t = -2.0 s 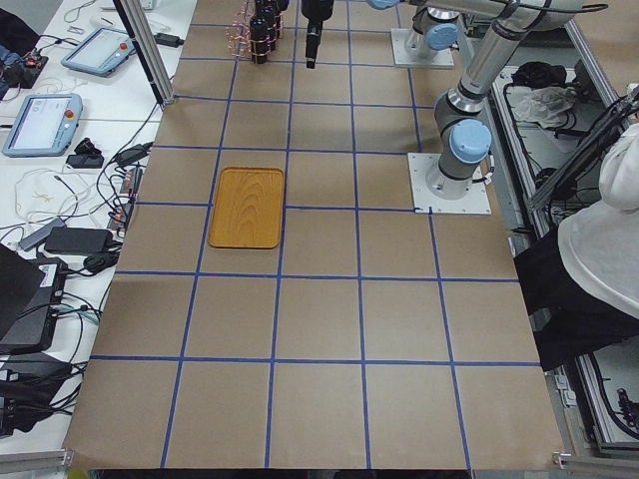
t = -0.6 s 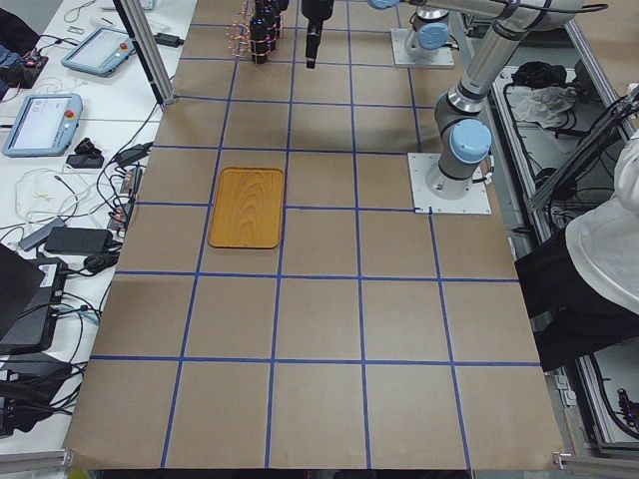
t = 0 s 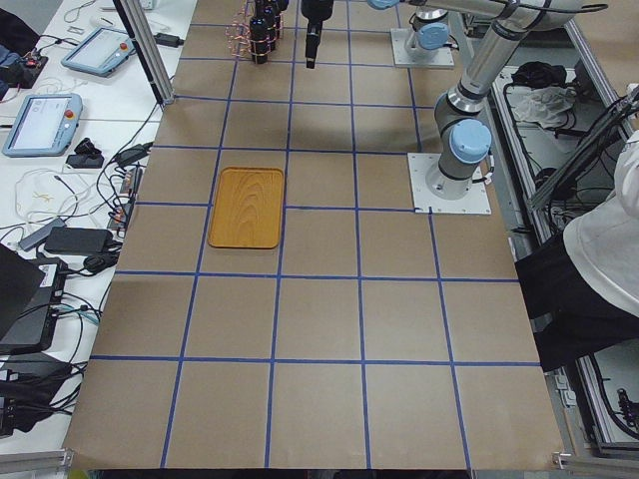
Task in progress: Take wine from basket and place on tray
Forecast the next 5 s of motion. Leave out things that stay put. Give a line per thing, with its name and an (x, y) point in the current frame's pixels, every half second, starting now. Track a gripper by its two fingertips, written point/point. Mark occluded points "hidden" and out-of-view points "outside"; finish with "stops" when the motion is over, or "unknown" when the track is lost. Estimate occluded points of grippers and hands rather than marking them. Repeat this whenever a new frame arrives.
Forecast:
dark wine bottle: (268, 24) (268, 24) (268, 24) (268, 24) (271, 18) (276, 8) (284, 9) (298, 39) (312, 68) (316, 79) (319, 87)
right gripper (far arm, black): outside outside outside outside outside outside outside outside (310, 37)/(316, 37) (314, 48)/(320, 48) (318, 56)/(323, 56)

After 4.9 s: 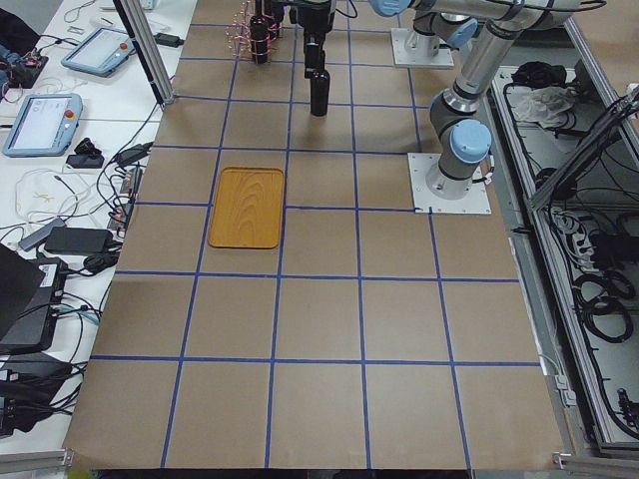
dark wine bottle: (319, 87) (319, 87) (319, 87) (319, 87) (319, 87) (319, 87) (318, 86) (312, 85) (292, 111) (270, 142) (248, 173)
left gripper (near arm, black): (310, 78)/(310, 72) (311, 69)/(311, 64) (312, 61)/(312, 56) (313, 54)/(313, 49) (316, 58)/(316, 53) (319, 62)/(319, 57) (319, 64)/(319, 59) (312, 63)/(312, 58) (292, 89)/(292, 84) (269, 120)/(269, 114) (246, 151)/(246, 145)

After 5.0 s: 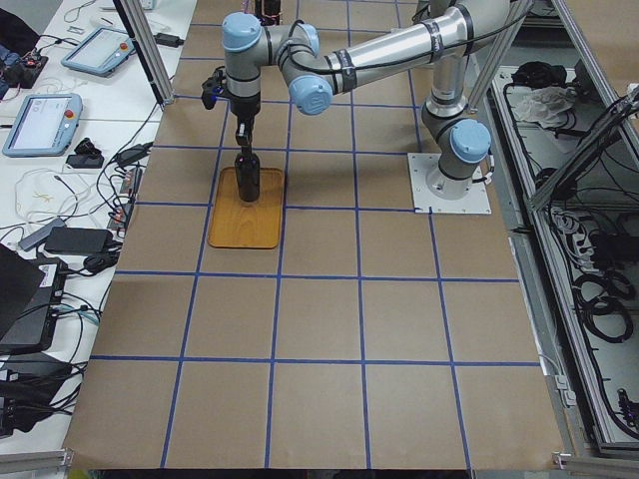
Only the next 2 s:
dark wine bottle: (248, 173) (246, 179) (245, 186) stops
left gripper (near arm, black): (246, 151)/(246, 145) (243, 160)/(244, 151) (241, 169)/(242, 157) (261, 113)/(263, 103) (276, 74)/(278, 65)

